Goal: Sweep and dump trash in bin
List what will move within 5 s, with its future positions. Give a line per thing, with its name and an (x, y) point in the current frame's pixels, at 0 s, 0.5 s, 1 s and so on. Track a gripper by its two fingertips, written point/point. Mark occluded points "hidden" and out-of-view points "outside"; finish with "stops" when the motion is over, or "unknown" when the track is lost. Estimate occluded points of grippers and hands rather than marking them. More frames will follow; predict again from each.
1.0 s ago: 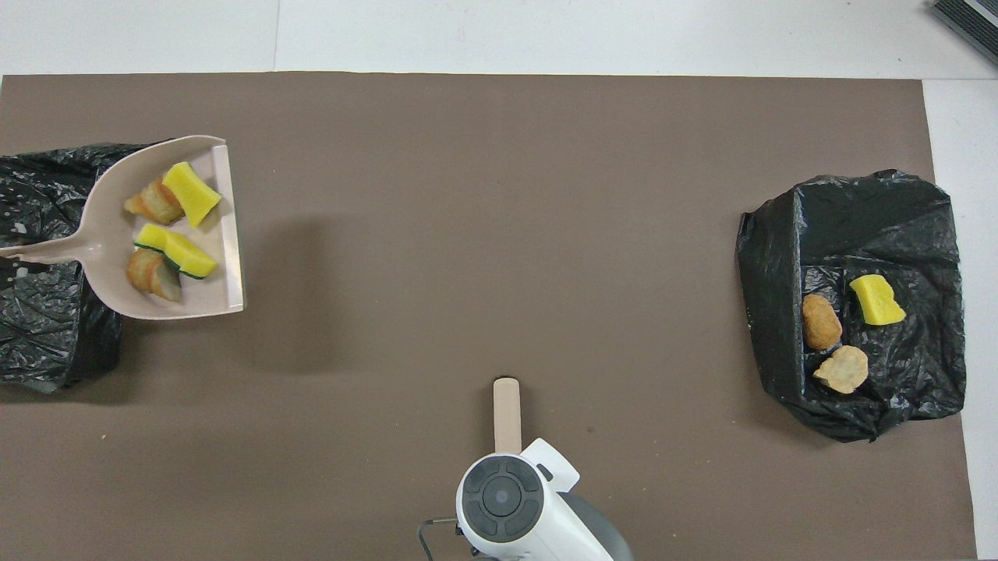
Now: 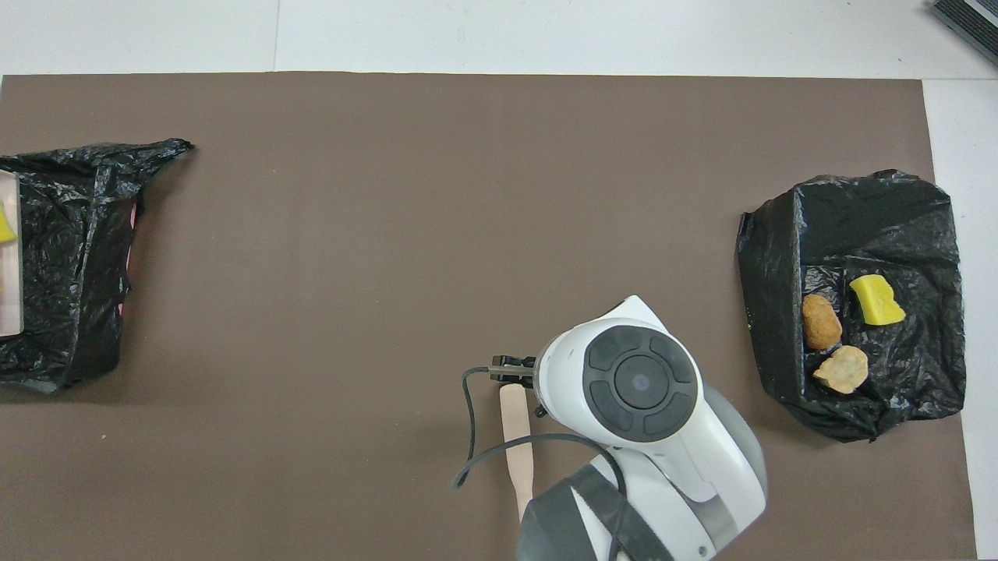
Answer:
beige dustpan: (8, 254) hidden hidden hidden (39, 250) (144, 239) (260, 233) (382, 239) (462, 246) (494, 234) (494, 234)
yellow sponge piece: (5, 224) (21, 232) (25, 229) (25, 229) (25, 229) hidden hidden (25, 229) stops
yellow-green sponge piece: hidden (19, 272) (41, 294) (42, 301) (42, 301) (42, 301) (42, 301) hidden (42, 301) stops
robot's left gripper: outside outside outside outside outside (15, 289)/(1, 266) (193, 305)/(174, 289) (356, 313)/(334, 305) (460, 303)/(439, 301) (510, 287)/(488, 289) (477, 246)/(415, 255)
robot's right gripper: (585, 381)/(517, 371) (671, 325)/(595, 315) (856, 284)/(772, 278) (993, 295)/(902, 284) (991, 300)/(900, 290) stops

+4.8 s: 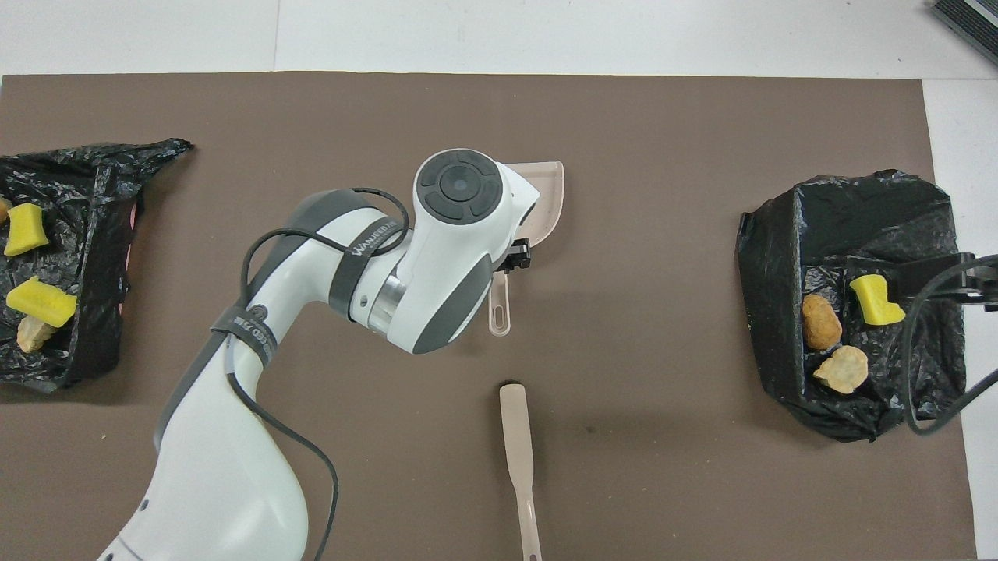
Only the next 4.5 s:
robot's left gripper: (504, 266)/(452, 272) (413, 219)/(348, 226) (275, 200)/(203, 201) (156, 225)/(79, 220) (102, 253)/(18, 249) (103, 262)/(18, 258) (103, 269)/(19, 264) stops

